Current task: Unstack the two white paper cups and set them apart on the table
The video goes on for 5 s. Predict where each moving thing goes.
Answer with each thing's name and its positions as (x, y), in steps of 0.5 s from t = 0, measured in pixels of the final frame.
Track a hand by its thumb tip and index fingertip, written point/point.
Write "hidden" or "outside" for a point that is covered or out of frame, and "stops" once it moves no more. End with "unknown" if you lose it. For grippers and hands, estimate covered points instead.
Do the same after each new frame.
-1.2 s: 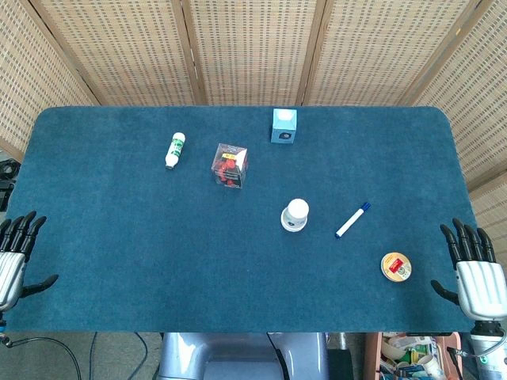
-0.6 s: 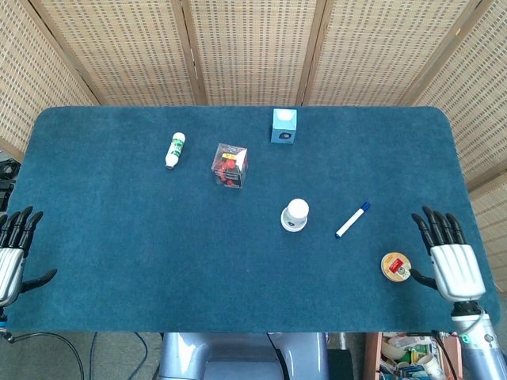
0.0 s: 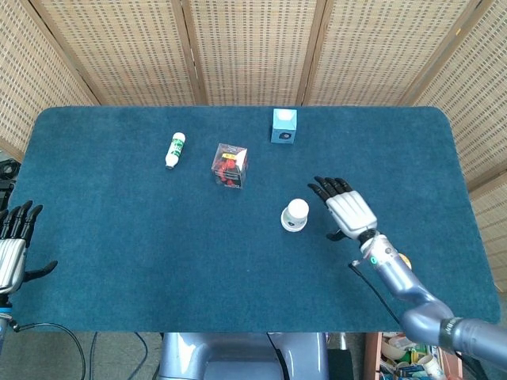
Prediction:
white paper cup with blue flower: (295, 215) (295, 215) (294, 216) (284, 216) (261, 212) (237, 208) (226, 206) (224, 208) (223, 210) (226, 208) (244, 201)
white paper cup with green print: (294, 216) (294, 216) (293, 218) (282, 217) (259, 214) (233, 210) (223, 207) (221, 210) (220, 211) (219, 210) (196, 208)
left robot hand: (57, 262)/(41, 206) (55, 260)/(40, 204) (55, 260)/(40, 204) (60, 250)/(46, 193) (84, 228)/(76, 172) (133, 211)/(134, 166) (173, 213)/(177, 184) (192, 209)/(194, 193) (196, 205)/(199, 197) (196, 208)/(200, 200) (175, 206)/(178, 198)
right robot hand: (327, 236)/(308, 184) (311, 232)/(292, 189) (300, 230)/(288, 198) (285, 226)/(281, 199) (263, 221)/(264, 195) (239, 214)/(244, 188) (228, 210)/(236, 186) (227, 213)/(235, 189) (227, 215)/(234, 190) (230, 214)/(236, 190) (247, 206)/(253, 184)

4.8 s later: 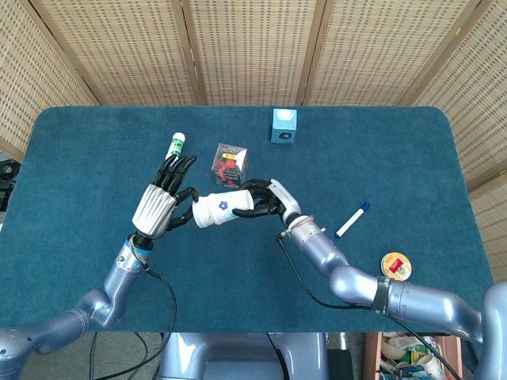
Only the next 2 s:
white paper cup with blue flower: (230, 206) (265, 194) (293, 198) (285, 207) (286, 207)
white paper cup with green print: (216, 209) (166, 206) (124, 207) (129, 202) (154, 200)
left robot hand: (194, 207)/(197, 199) (147, 203)/(150, 196) (113, 199)/(116, 192) (105, 207)/(116, 158) (70, 213)/(60, 158)
right robot hand: (233, 211)/(239, 188) (267, 199)/(274, 177) (292, 207)/(297, 183) (303, 218)/(303, 164) (345, 230)/(340, 172)

